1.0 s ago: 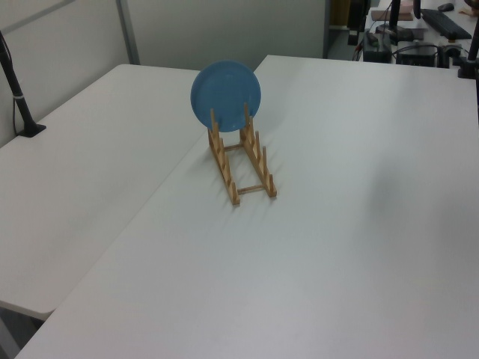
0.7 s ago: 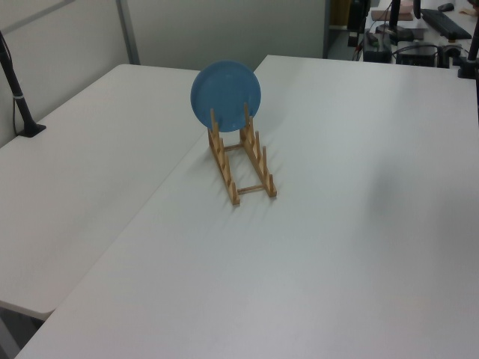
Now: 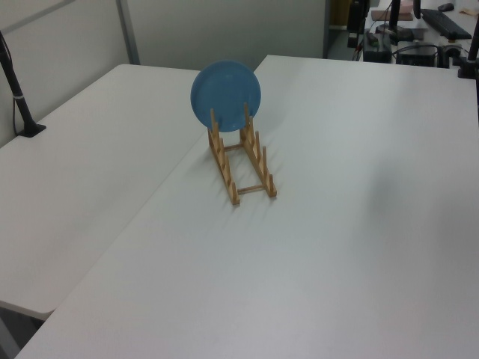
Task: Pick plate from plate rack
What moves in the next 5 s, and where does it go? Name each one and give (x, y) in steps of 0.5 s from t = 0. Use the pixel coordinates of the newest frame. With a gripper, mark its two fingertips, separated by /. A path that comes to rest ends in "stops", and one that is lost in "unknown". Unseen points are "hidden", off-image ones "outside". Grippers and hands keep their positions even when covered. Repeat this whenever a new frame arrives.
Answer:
blue plate: (226, 96) (226, 96) (226, 96) (226, 96) (226, 96) (226, 96) (226, 96) (226, 96) (224, 92) (218, 73) (218, 51)
wooden plate rack: (237, 152) (237, 152) (237, 152) (237, 152) (237, 152) (237, 152) (237, 152) (237, 152) (235, 151) (228, 150) (225, 150)
gripper: (359, 34)/(352, 47) (358, 34)/(353, 47) (337, 24)/(341, 40) (301, 20)/(291, 36) (272, 51)/(256, 65) (268, 61)/(249, 74) (261, 60)/(243, 68) (257, 66)/(239, 74) (250, 68)/(241, 73) (245, 60)/(243, 61) (247, 40)/(246, 40)

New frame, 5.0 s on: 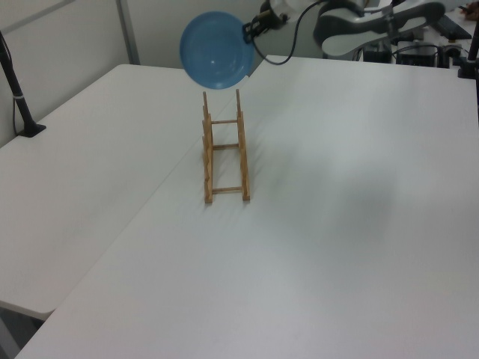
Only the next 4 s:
blue plate: (217, 50) (262, 80) (339, 92) (360, 129) (359, 157) (361, 163) stops
gripper: (247, 40)/(245, 41) (286, 62)/(284, 62) (348, 65)/(348, 66) (362, 103)/(362, 104) (360, 131)/(360, 132) (362, 137)/(362, 141) (356, 106)/(349, 117) (376, 46)/(357, 54) (375, 44)/(357, 55)

